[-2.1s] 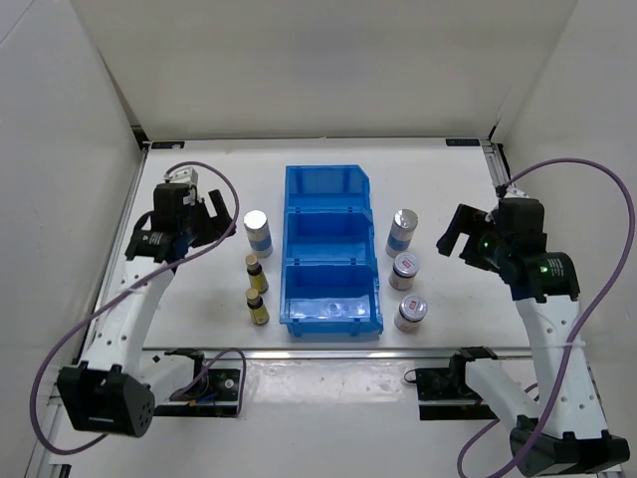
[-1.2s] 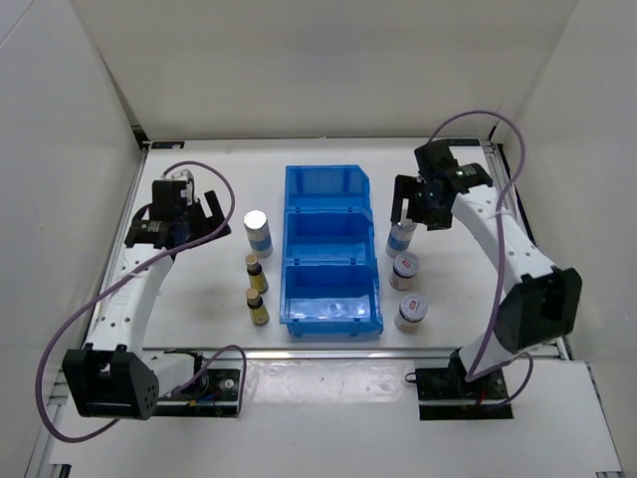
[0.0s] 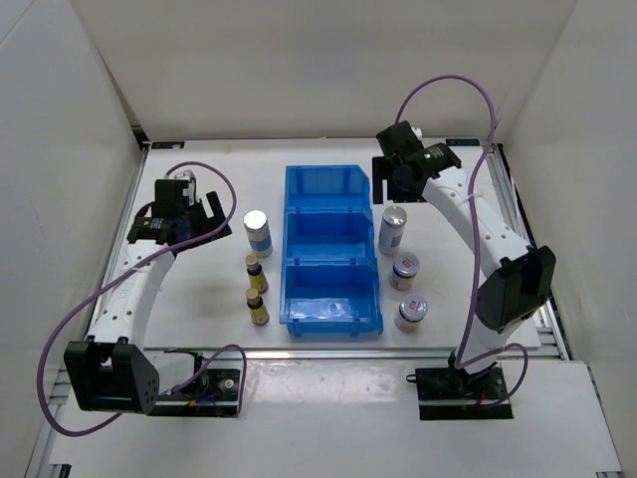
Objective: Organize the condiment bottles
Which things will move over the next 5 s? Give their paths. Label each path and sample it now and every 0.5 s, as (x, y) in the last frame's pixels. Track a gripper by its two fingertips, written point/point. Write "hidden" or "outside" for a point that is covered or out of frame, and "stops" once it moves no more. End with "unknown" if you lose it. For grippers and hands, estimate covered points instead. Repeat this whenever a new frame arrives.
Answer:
tall silver-capped shaker with blue label: (392, 230) (392, 230) (395, 216) (373, 191) (355, 184) (348, 189) stops
tall silver-capped shaker with blue label: (258, 234) (258, 234) (258, 234) (258, 234) (258, 234) (258, 234) (258, 234) (258, 234) (258, 234) (257, 217) (290, 160)
robot's left gripper: (197, 241)/(229, 230) (197, 242)/(229, 231) (197, 242)/(229, 231) (198, 241)/(229, 231) (198, 241)/(229, 230) (189, 245)/(222, 233) (182, 242)/(214, 230) (212, 237)/(245, 231) (244, 230)/(275, 228) (248, 225)/(271, 223) (267, 112)/(293, 108)
robot's right gripper: (384, 200)/(419, 199) (384, 216)/(414, 216) (389, 221)/(411, 220) (360, 163)/(383, 161) (342, 185)/(363, 183) (337, 186)/(368, 182) (387, 180)/(427, 179) (399, 232)/(437, 229) (416, 245)/(457, 241) (421, 255)/(462, 251) (423, 258)/(464, 254)

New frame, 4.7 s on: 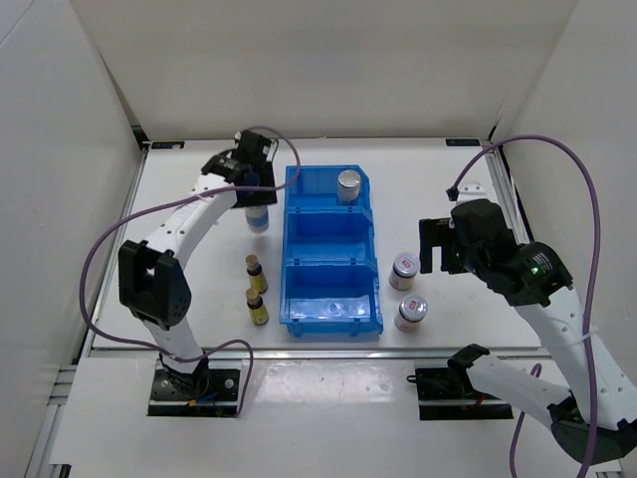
tall silver-capped shaker with blue label: (256, 208) (305, 137) (307, 158) (312, 170) (314, 172) (313, 173) (313, 173) (313, 173) (312, 176) (311, 183) (313, 188)
blue three-compartment bin: (329, 252) (329, 252) (325, 241) (323, 236) (323, 236) (323, 236) (323, 236) (323, 236) (323, 239) (324, 245) (329, 251)
robot's left gripper: (245, 205)/(268, 202) (289, 128)/(313, 126) (298, 170)/(320, 170) (297, 177)/(327, 177) (292, 169)/(323, 169) (283, 191)/(317, 194) (234, 186)/(273, 185) (176, 243)/(215, 237) (164, 251)/(204, 241) stops
robot's right gripper: (422, 255)/(463, 251) (426, 261)/(467, 257) (433, 266)/(476, 264) (433, 267)/(476, 265) (434, 267)/(476, 265) (422, 274)/(461, 272) (346, 304)/(365, 287) (307, 310)/(314, 286) (299, 303)/(301, 297) (301, 314)/(302, 311) (321, 333)/(325, 313)

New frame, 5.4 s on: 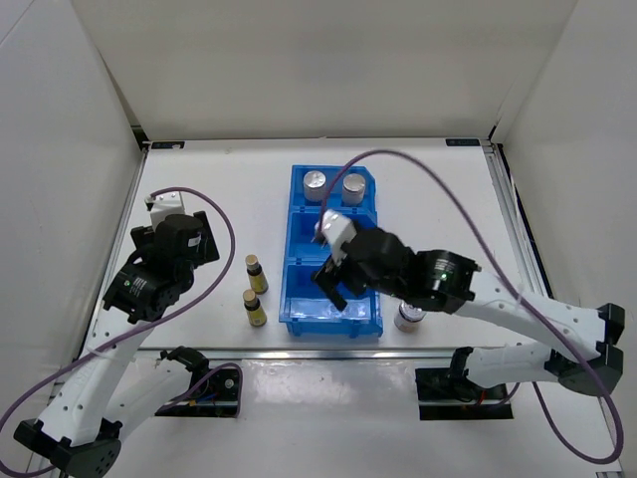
short jar with red-marked white lid: hidden (404, 271) (404, 271) (403, 264) (389, 248) (357, 238) (349, 242) stops
short jar with red-marked white lid: (410, 313) (410, 313) (410, 313) (410, 313) (410, 313) (410, 313) (410, 313) (410, 313) (410, 313) (414, 310) (414, 289)
robot's right gripper: (321, 286)/(345, 253) (380, 255)/(411, 254) (391, 261)/(418, 265) (394, 261)/(418, 267) (378, 228)/(403, 231) (345, 238)/(369, 237) (338, 229)/(372, 228) (406, 254)/(440, 266) (398, 295)/(429, 306) (400, 298)/(423, 309) (409, 277)/(433, 287)

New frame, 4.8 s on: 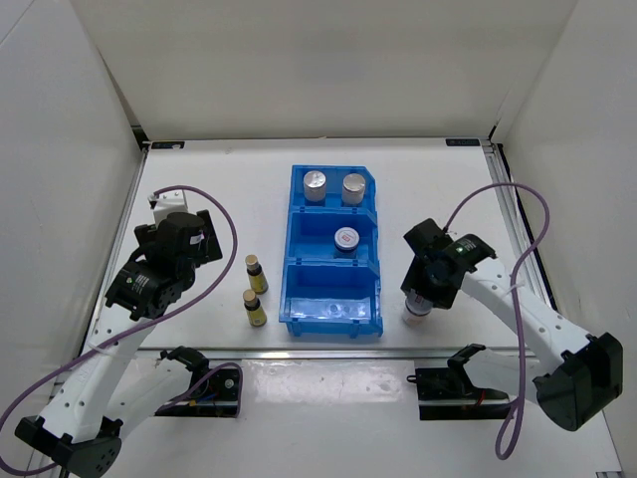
short jar with red-marked white lid: (417, 308) (398, 265) (333, 221) (314, 239) (309, 242) (309, 242) (309, 242) (309, 242) (309, 242) (309, 242) hidden
small yellow-labelled bottle: (257, 274) (257, 274) (257, 274) (257, 274) (257, 274) (257, 274) (257, 274) (254, 275) (256, 263) (300, 220) (353, 270)
robot's left gripper: (168, 249)/(207, 240) (168, 248)/(207, 239) (168, 248)/(207, 239) (168, 248)/(207, 239) (169, 248)/(208, 239) (209, 251)/(245, 251) (225, 257)/(258, 256) (237, 261)/(256, 261) (244, 250)/(256, 249) (278, 204)/(291, 206) (348, 255)/(360, 261)
robot's right gripper: (409, 293)/(433, 303) (396, 248)/(421, 257) (315, 208)/(339, 209) (301, 238)/(323, 236) (294, 233)/(326, 230) (339, 231)/(378, 221) (383, 256)/(424, 247) (387, 259)/(427, 250) (394, 260)/(436, 251) (423, 256)/(467, 253) (450, 242)/(494, 254)

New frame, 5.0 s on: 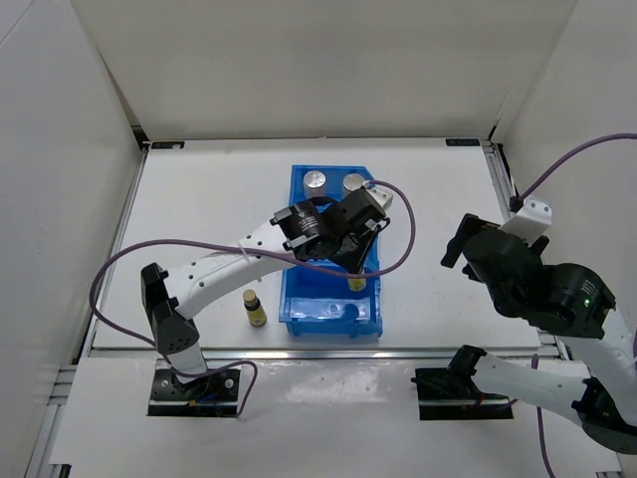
small yellow-labelled bottle: (255, 308) (255, 308) (255, 308) (255, 308) (255, 308) (255, 308) (255, 307) (258, 302) (286, 269) (305, 282) (311, 288)
robot's left gripper: (349, 256)/(361, 262) (355, 269)/(366, 276) (347, 264)/(375, 280) (288, 232)/(328, 245) (229, 283)/(265, 284) (232, 297)/(259, 297) (246, 293)/(260, 292) (247, 285)/(260, 285) (283, 249)/(297, 252) (301, 267)/(313, 271) (308, 274)/(320, 277)
robot's right gripper: (451, 242)/(495, 255) (456, 244)/(499, 257) (459, 248)/(503, 261) (457, 255)/(501, 265) (443, 260)/(488, 268) (440, 264)/(484, 270) stops

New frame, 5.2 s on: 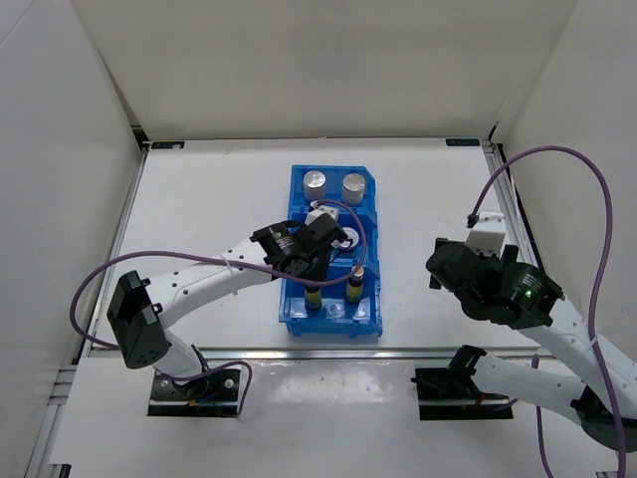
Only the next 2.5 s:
robot's left gripper: (308, 273)/(320, 276) (294, 265)/(329, 274) (196, 214)/(240, 216) (144, 249)/(188, 242) (156, 251)/(198, 243) (158, 250)/(200, 241)
robot's right gripper: (443, 268)/(487, 273) (442, 273)/(486, 275) (435, 276)/(478, 274) stops

